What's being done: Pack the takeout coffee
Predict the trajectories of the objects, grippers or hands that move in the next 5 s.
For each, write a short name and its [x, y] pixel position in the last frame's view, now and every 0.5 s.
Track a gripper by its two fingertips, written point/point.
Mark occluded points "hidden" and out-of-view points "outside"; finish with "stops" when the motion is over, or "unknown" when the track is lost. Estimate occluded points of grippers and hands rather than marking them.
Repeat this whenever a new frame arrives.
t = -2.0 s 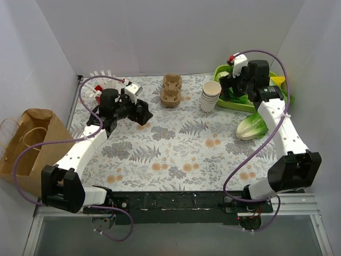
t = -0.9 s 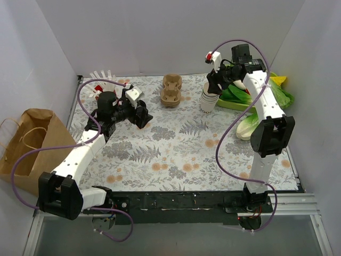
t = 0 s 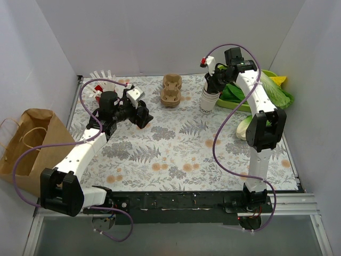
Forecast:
dark paper coffee cup: [211, 92] [209, 93] [208, 81] [193, 110] [180, 136] [178, 146] stops
robot's left gripper: [141, 104]/[153, 117] [141, 106]/[154, 119] [141, 108]/[154, 120] [136, 88]/[152, 94] [147, 101]/[164, 110] [145, 101]/[162, 110] [141, 104]/[159, 114] [145, 109]/[161, 120] [139, 101]/[149, 107] [145, 108]/[149, 111] [144, 106]/[148, 108]
robot's right gripper: [208, 92]/[208, 90] [207, 91]/[207, 91] [205, 80]/[205, 80] [193, 128]/[193, 128] [184, 142]/[184, 142] [181, 150]/[181, 150] [180, 153]/[180, 152] [190, 140]/[186, 129] [197, 127]/[200, 112] [198, 127]/[202, 113] [198, 128]/[202, 116]

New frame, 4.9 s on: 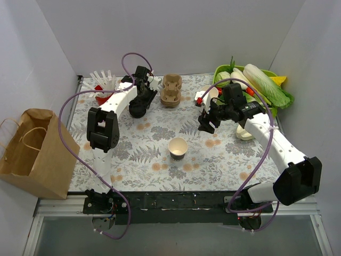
black plastic lid: [137, 108] [138, 107] [138, 107] [143, 103] [147, 100] [156, 104] [170, 124] [177, 135] [179, 138] [179, 140] [178, 144]
robot's left gripper: [144, 106]/[148, 109] [144, 109]/[147, 111] [145, 110]/[146, 111] [144, 109]/[145, 110] [147, 103]/[147, 104] [162, 99]/[162, 99] [173, 127]/[173, 127] [176, 133]/[176, 133] [178, 135]/[178, 135] [179, 137]/[179, 137] [177, 140]/[177, 140]
robot's right gripper: [198, 128]/[202, 116] [198, 128]/[202, 116] [198, 128]/[202, 116] [198, 128]/[202, 116] [197, 127]/[201, 115] [196, 113]/[202, 103] [200, 122]/[206, 110] [202, 143]/[206, 131] [195, 145]/[198, 133] [189, 143]/[192, 132] [185, 148]/[188, 137]

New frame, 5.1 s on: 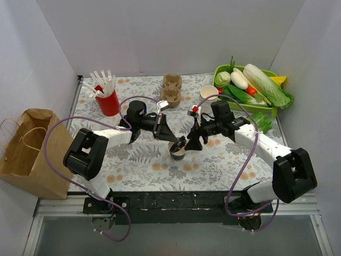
robot's left gripper: [177, 141]/[177, 140] [178, 139]/[178, 139] [177, 137]/[177, 137] [177, 136]/[177, 135] [175, 135]/[175, 134] [173, 133]/[174, 130] [169, 128]/[173, 131] [168, 134]/[173, 137] stops
robot's right gripper: [184, 148]/[187, 137] [185, 146]/[190, 136] [185, 147]/[190, 138] [185, 149]/[191, 140] [185, 148]/[191, 140] [185, 147]/[191, 139] [182, 143]/[188, 136] [180, 140]/[187, 133] stops

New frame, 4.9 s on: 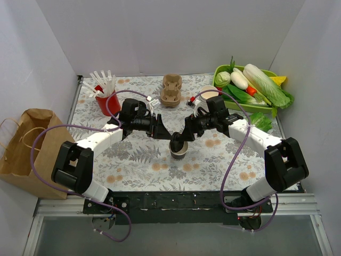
robot's left gripper: [168, 136]/[173, 138] [168, 136]/[173, 137] [168, 136]/[173, 137] [168, 136]/[173, 137] [168, 137]/[173, 138] [167, 138]/[172, 139] [166, 142]/[171, 143] stops
robot's right gripper: [179, 139]/[185, 133] [179, 139]/[185, 133] [179, 140]/[186, 133] [183, 145]/[187, 135] [187, 152]/[189, 138] [187, 154]/[189, 140] [186, 153]/[188, 139] [186, 154]/[187, 141] [186, 155]/[187, 141] [189, 152]/[191, 140] [186, 144]/[189, 138]

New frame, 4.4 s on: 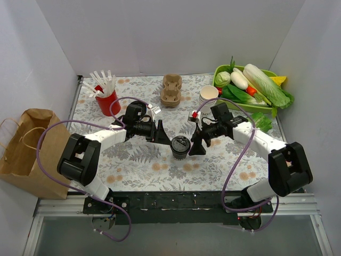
robot's left gripper: [166, 143]/[172, 143] [166, 143]/[172, 143] [167, 143]/[172, 143] [169, 142]/[174, 142] [173, 142]/[177, 139] [173, 143]/[177, 141] [173, 144]/[176, 142] [173, 151]/[177, 147] [172, 153]/[176, 147] [174, 147]/[179, 143] [170, 156]/[176, 152]
robot's right gripper: [188, 153]/[191, 140] [186, 145]/[189, 138] [184, 144]/[188, 139] [184, 145]/[187, 140] [182, 145]/[186, 140] [182, 147]/[184, 143] [182, 148]/[183, 143] stops

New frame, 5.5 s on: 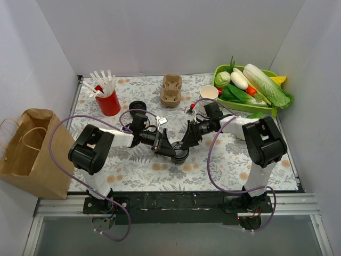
dark paper coffee cup: [179, 153] [181, 151] [181, 150] [181, 150] [180, 150] [180, 150] [179, 149] [179, 149] [186, 146] [198, 140] [210, 133]
black plastic lid: [179, 150] [181, 147] [181, 146] [181, 146] [180, 146] [180, 146] [179, 146] [179, 146] [186, 142] [198, 136] [212, 129]
robot's left gripper: [171, 156]/[176, 154] [173, 151]/[179, 150] [173, 143]/[180, 143] [162, 143]/[169, 140] [163, 153]/[169, 150] [167, 156]/[174, 152] [169, 156]/[176, 153] [169, 157]/[175, 155] [168, 154]/[175, 154] [161, 132]/[170, 136] [160, 130]/[169, 134]
robot's right gripper: [181, 147]/[180, 143] [180, 144]/[180, 138] [185, 141]/[185, 130] [185, 145]/[182, 130] [182, 153]/[176, 137] [182, 154]/[176, 138] [180, 153]/[175, 138] [180, 153]/[176, 138] [180, 153]/[176, 138] [187, 152]/[184, 137] [213, 131]/[217, 119]

